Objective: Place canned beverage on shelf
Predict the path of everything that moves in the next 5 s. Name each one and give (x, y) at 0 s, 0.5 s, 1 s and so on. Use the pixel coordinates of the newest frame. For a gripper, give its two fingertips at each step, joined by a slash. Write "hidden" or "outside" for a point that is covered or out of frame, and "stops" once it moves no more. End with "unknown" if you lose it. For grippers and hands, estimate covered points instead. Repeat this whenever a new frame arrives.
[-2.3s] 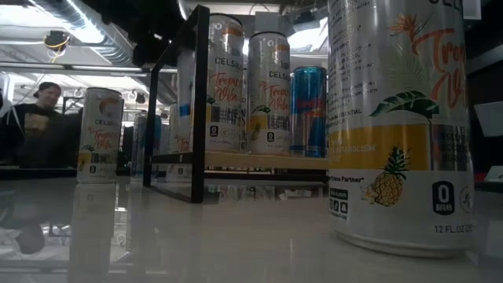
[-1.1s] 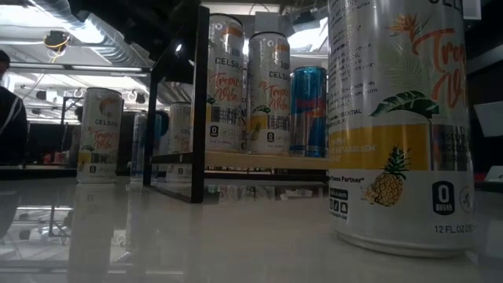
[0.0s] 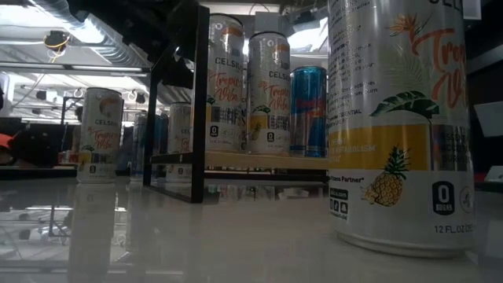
robot's left gripper: (210, 90)/(225, 73) (208, 75)/(223, 54) (202, 48)/(214, 20) (204, 39)/(215, 7) (198, 34)/outside (191, 28)/outside (189, 34)/(201, 1) (189, 35)/(201, 2) stops
robot's right gripper: outside outside outside/(349, 1) outside/(349, 1) outside/(349, 1) outside/(336, 7) (316, 36)/(315, 50) (308, 46)/(311, 65) (301, 79)/(306, 91) (299, 80)/(303, 89) (308, 80)/(311, 87)

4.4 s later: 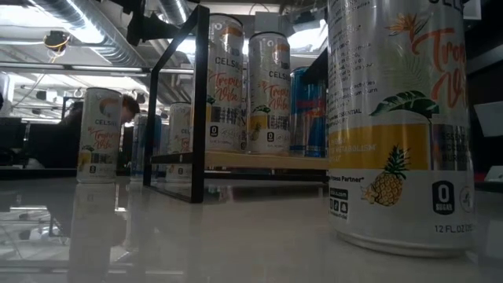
robot's right gripper: (299, 80)/(303, 90) (304, 80)/(308, 87) (326, 80)/(325, 87) (333, 88)/(331, 93) (334, 90)/(332, 95) (332, 98)/(330, 102) (336, 102)/(334, 105) (336, 102)/(334, 106) (337, 102)/(334, 107) (337, 96)/(334, 101) (344, 69)/(341, 77)

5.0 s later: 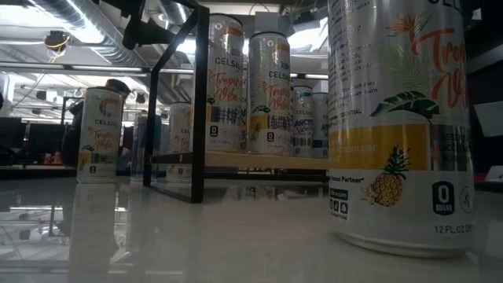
robot's right gripper: (344, 69)/(341, 77) (358, 33)/(349, 51) outside/(372, 25) outside/(388, 13) outside outside outside outside outside outside outside

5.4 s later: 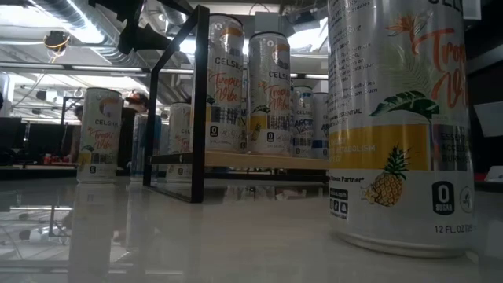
white and yellow Celsius can: hidden hidden hidden hidden (317, 91) (312, 96) (310, 98) (310, 99) (308, 99) stops
robot's left gripper: (182, 48)/(197, 17) (182, 48)/(197, 17) (182, 48)/(197, 17) (182, 49)/(197, 17) (186, 59)/(202, 31) (190, 71)/(208, 45) stops
robot's right gripper: outside outside outside (346, 9)/(320, 22) (332, 52)/(307, 62) (322, 56)/(297, 64) (321, 63)/(295, 70) (320, 67)/(294, 72) (315, 65)/(290, 71) stops

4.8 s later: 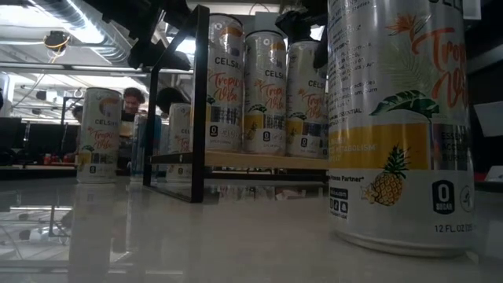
robot's left gripper: (192, 68)/(209, 42) (192, 68)/(209, 42) (195, 60)/(214, 33) (202, 35)/(220, 7) (189, 43)/(212, 28) (181, 85)/(206, 79) (178, 99)/(205, 97) (173, 113)/(200, 115) (175, 115)/(198, 117) (177, 115)/(195, 116) (177, 111)/(195, 112)
robot's right gripper: (312, 65)/(288, 70) (313, 68)/(283, 71) (316, 56)/(286, 60) (353, 6)/(323, 21) outside/(366, 18) (406, 30)/(378, 48) (406, 43)/(377, 59) stops

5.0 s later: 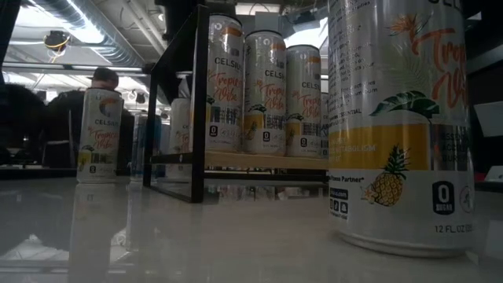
white and yellow Celsius can: (183, 140) (185, 110) (180, 89) (178, 79) (177, 74) (177, 77) (177, 92) (176, 102) stops
robot's left gripper: (177, 111)/(195, 112) (176, 81)/(193, 80) (175, 64)/(191, 61) (174, 53)/(191, 48) (172, 48)/(189, 41) (172, 43)/(190, 36) (172, 62)/(190, 56) (170, 75)/(188, 71) (170, 77)/(192, 71) stops

